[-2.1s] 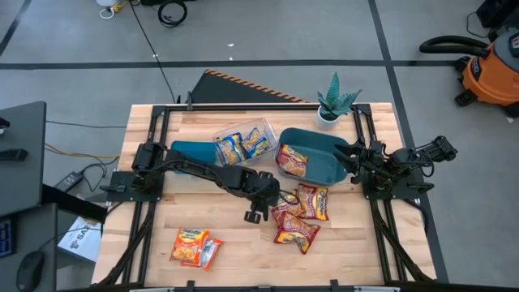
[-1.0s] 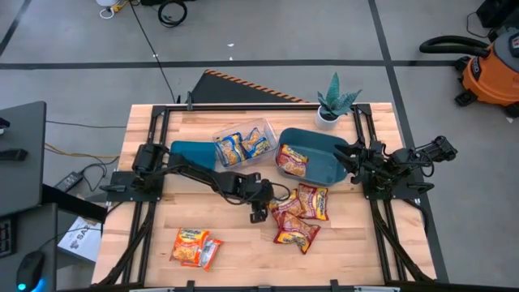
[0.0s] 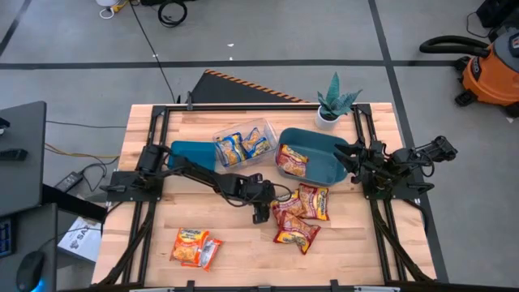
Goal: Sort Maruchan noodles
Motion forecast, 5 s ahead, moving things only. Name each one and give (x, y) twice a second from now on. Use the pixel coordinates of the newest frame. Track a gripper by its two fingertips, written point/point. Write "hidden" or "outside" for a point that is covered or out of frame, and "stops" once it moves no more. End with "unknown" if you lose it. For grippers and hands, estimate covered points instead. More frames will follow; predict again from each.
dark red noodle packet: (287, 205) (288, 200) (288, 196) (296, 184) (306, 163) (297, 156) (296, 154) stops
robot's left gripper: (269, 196)/(270, 207) (272, 198)/(272, 205) (278, 192)/(278, 193) (291, 182)/(291, 182) (302, 152)/(302, 153) (295, 144)/(295, 145) (290, 142)/(291, 149) (295, 149)/(296, 155) (293, 150)/(294, 156) (291, 157)/(291, 163) (289, 185)/(287, 191)

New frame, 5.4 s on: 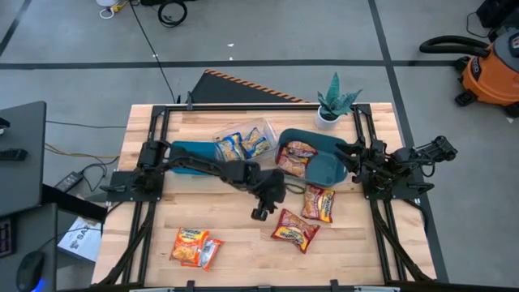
dark red noodle packet: (295, 230) (295, 230) (295, 230) (295, 230) (296, 230) (297, 229) (297, 227) (295, 219) (304, 191) (307, 157) (311, 163)
robot's left gripper: (280, 202)/(278, 208) (275, 221)/(273, 227) (268, 233)/(268, 243) (271, 230)/(273, 243) (275, 227)/(276, 237) (276, 229)/(277, 236) (278, 228)/(279, 228) (285, 211)/(285, 211) (307, 181)/(307, 181) (312, 140)/(312, 141) (308, 153)/(308, 154)

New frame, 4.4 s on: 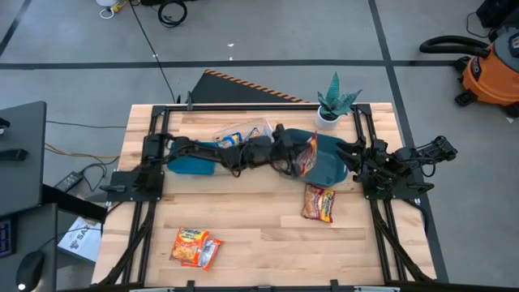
dark red noodle packet: (307, 156) (310, 162) (306, 163) (301, 162) (298, 162) (297, 160) stops
robot's left gripper: (312, 145)/(312, 146) (311, 151)/(311, 151) (292, 148)/(292, 148) (280, 148)/(281, 149) (288, 140)/(289, 145) (297, 157)/(298, 162) (292, 151)/(293, 156) (291, 176)/(291, 182) (289, 164)/(291, 169) (284, 164)/(285, 169) (293, 164)/(295, 169)

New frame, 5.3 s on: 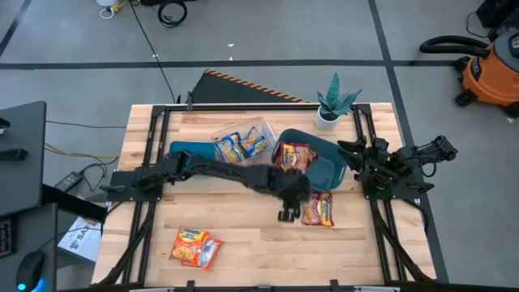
dark red noodle packet: (317, 208) (317, 208) (317, 208) (318, 208) (319, 208) (319, 209) (320, 210) (315, 211) (313, 193) (312, 185) (312, 177)
robot's left gripper: (301, 196)/(301, 202) (302, 211)/(302, 220) (300, 214)/(302, 228) (303, 218)/(307, 229) (306, 216)/(309, 227) (307, 218)/(308, 223) (311, 220)/(311, 221) (314, 210)/(314, 211) (313, 183)/(313, 184) (321, 151)/(322, 152) (301, 169)/(301, 170)

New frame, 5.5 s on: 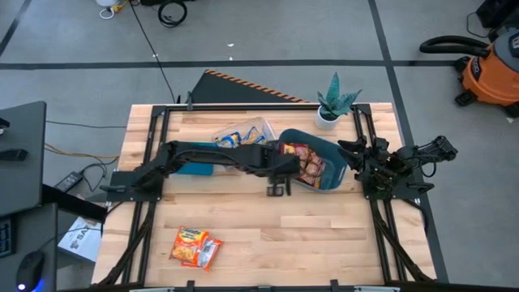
orange noodle packet: (189, 245) (189, 245) (189, 245) (189, 245) (189, 245) (188, 245) (189, 244) (190, 234) (187, 197) (185, 161) (188, 161)
robot's left gripper: (284, 164)/(284, 174) (244, 221)/(244, 230) (214, 229)/(216, 237) (203, 228)/(208, 234) (208, 229)/(212, 236) (205, 232)/(207, 239) (207, 235)/(208, 238) (208, 226)/(208, 227) (198, 177)/(198, 177) (184, 144)/(184, 144) (192, 139)/(193, 139)

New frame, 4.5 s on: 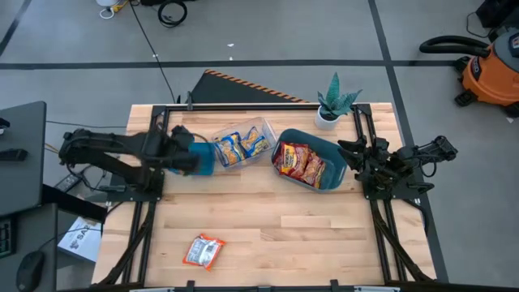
orange noodle packet: (185, 161) (188, 161) (191, 161) (192, 162) (194, 163) (195, 164) (195, 164) (195, 164) (195, 164) (195, 164) hidden
orange and white noodle packet: (203, 251) (203, 251) (203, 251) (203, 251) (203, 251) (203, 251) (203, 252) (201, 253) (204, 238) (207, 220) (211, 185)
robot's left gripper: (184, 144)/(184, 144) (192, 139)/(193, 139) (199, 147)/(200, 147) (204, 150)/(204, 152) (203, 166)/(206, 175) (233, 226)/(236, 234) (227, 240)/(229, 250) (225, 242)/(226, 250) (220, 243)/(220, 244) (214, 220)/(214, 220) (208, 177)/(208, 177)

